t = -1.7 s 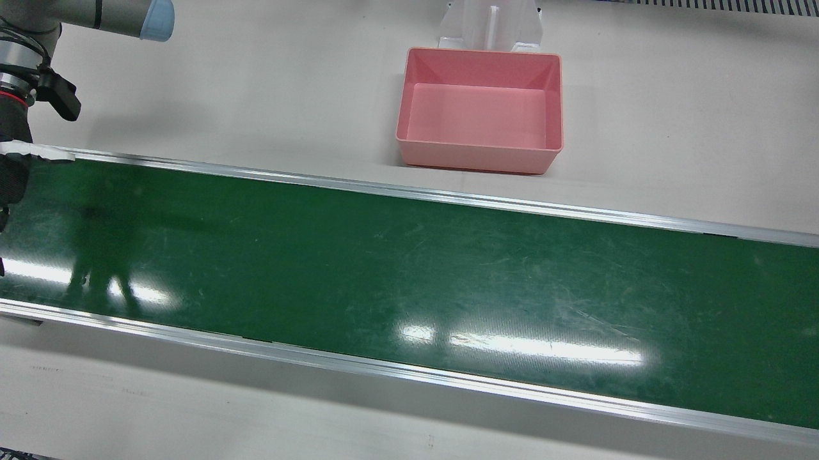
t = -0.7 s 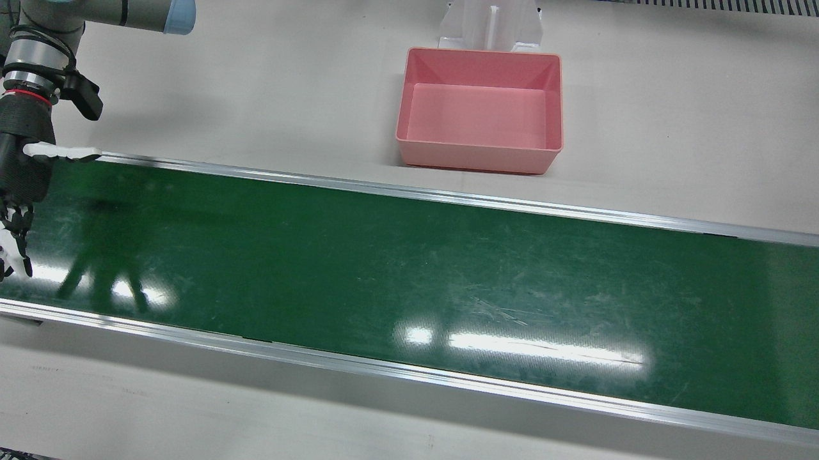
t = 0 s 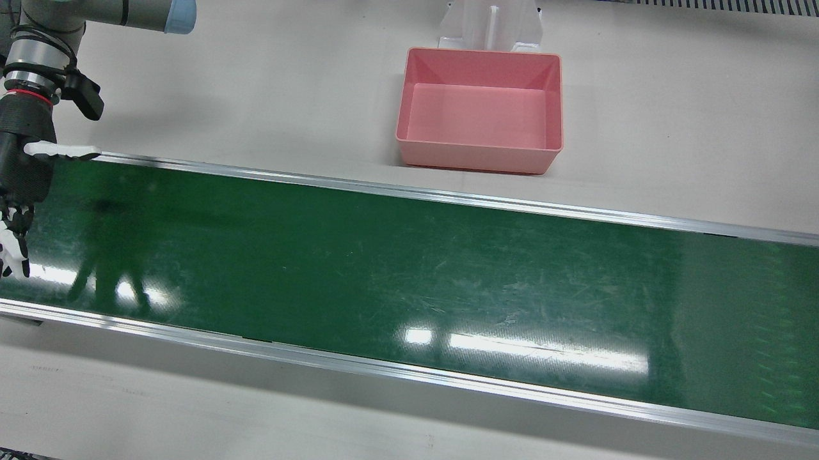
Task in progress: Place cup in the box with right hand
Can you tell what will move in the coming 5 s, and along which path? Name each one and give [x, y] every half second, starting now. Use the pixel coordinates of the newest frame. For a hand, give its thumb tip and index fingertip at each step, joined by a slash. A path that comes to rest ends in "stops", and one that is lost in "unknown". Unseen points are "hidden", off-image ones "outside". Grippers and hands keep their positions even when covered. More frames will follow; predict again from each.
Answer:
blue plastic cup: hidden hidden [746, 308] [709, 302] [641, 292] [573, 283] [511, 274] [450, 266] [390, 258] [332, 250] [277, 243]
five-fingered robot hand: [100, 153]/[28, 275] [100, 154]/[30, 274] [101, 154]/[31, 274] [103, 156]/[35, 275] [108, 158]/[39, 279] [112, 159]/[44, 282] [124, 164]/[59, 282] [137, 170]/[75, 283] [150, 177]/[89, 287] [162, 183]/[104, 290] [175, 184]/[121, 291]

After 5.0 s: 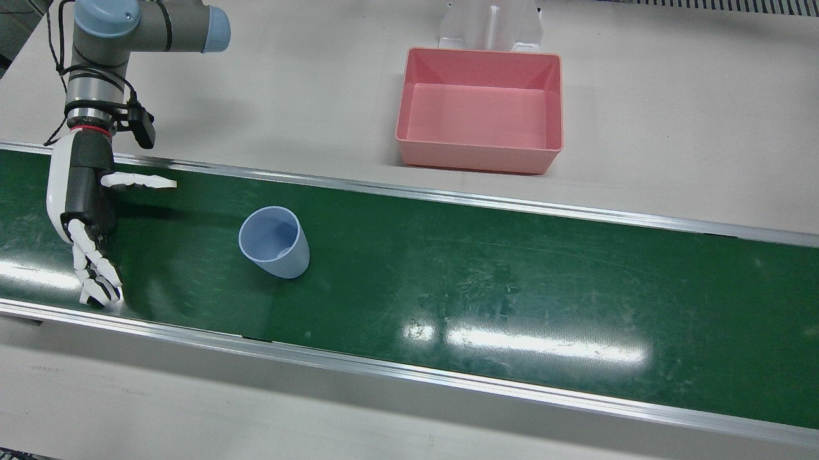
blue plastic cup: [275, 243] [223, 236] [172, 230] [151, 210] [203, 163] [255, 116] [310, 90] [369, 102] [427, 115] [484, 111] [515, 106]
five-fingered robot hand: [175, 184]/[122, 291] [176, 190]/[126, 287] [177, 196]/[130, 283] [193, 186]/[153, 264] [242, 139]/[220, 212] [290, 91]/[287, 159] [340, 54]/[349, 124] [391, 34]/[403, 118] [442, 14]/[457, 112] [437, 6]/[448, 113] [320, 37]/[300, 158]

